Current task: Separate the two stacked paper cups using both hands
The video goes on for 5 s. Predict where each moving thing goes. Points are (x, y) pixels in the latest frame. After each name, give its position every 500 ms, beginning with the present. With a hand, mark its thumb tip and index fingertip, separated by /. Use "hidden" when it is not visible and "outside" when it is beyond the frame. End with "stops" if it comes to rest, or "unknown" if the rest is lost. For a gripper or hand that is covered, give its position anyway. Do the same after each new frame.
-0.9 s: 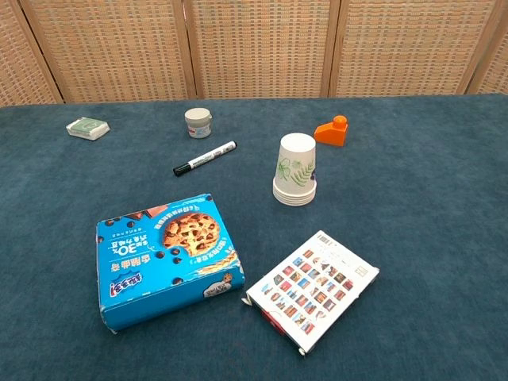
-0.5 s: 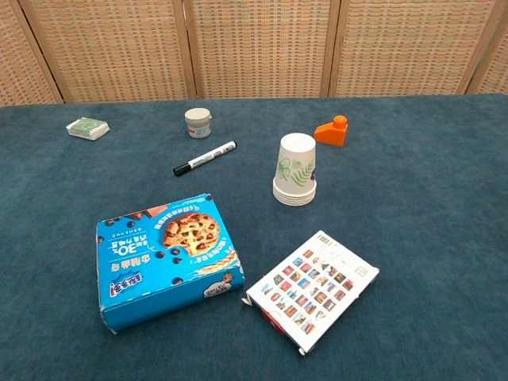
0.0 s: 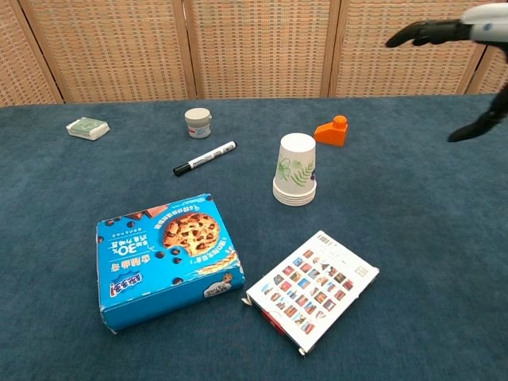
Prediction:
paper cup with green leaf print: (296, 166) (296, 166) (296, 166) (298, 167) (293, 134) (291, 105) (288, 94) (282, 99) (279, 103) (281, 107) (286, 108)
nested paper cups with blue flower print: (295, 173) (295, 173) (295, 173) (297, 175) (289, 141) (285, 112) (281, 99) (275, 104) (272, 107) (274, 110) (279, 112)
left robot hand: outside outside outside outside outside outside (123, 116)/(141, 42) (203, 121)/(221, 68) (225, 110)/(239, 74) (237, 108)/(247, 86) (244, 111)/(251, 91)
right robot hand: (448, 140)/(387, 45) (333, 163)/(280, 95) (314, 182)/(268, 125) (308, 178)/(286, 146) (302, 144)/(291, 106) (299, 113)/(297, 73) (298, 98)/(301, 61) (291, 101)/(298, 69) (287, 103)/(298, 74) (289, 107)/(301, 78) (293, 109)/(305, 80)

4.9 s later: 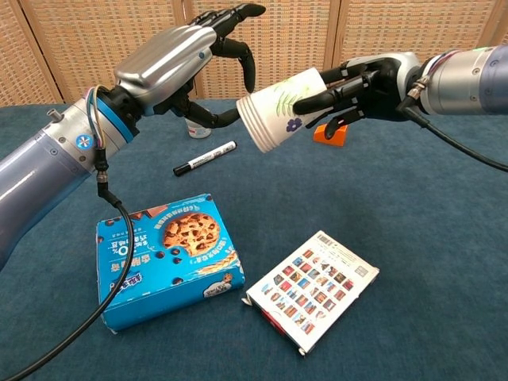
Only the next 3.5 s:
paper cup with green leaf print: (286, 108) (289, 107) (292, 107) (296, 103) (321, 94) (356, 104) (380, 129) (361, 163)
nested paper cups with blue flower print: (279, 112) (282, 111) (285, 110) (285, 108) (220, 103) (124, 104) (64, 150) (52, 206)
left robot hand: (243, 112)/(250, 91) (246, 109)/(253, 92) (249, 107)/(255, 93) (248, 104)/(253, 90) (195, 91)/(208, 73) (111, 85)/(132, 67) (61, 130)/(80, 118) (57, 146)/(92, 90)
right robot hand: (293, 109)/(305, 80) (296, 108)/(308, 81) (299, 107)/(311, 81) (302, 103)/(314, 78) (327, 95)/(338, 69) (363, 110)/(364, 76) (387, 139)/(377, 104) (414, 155)/(379, 83)

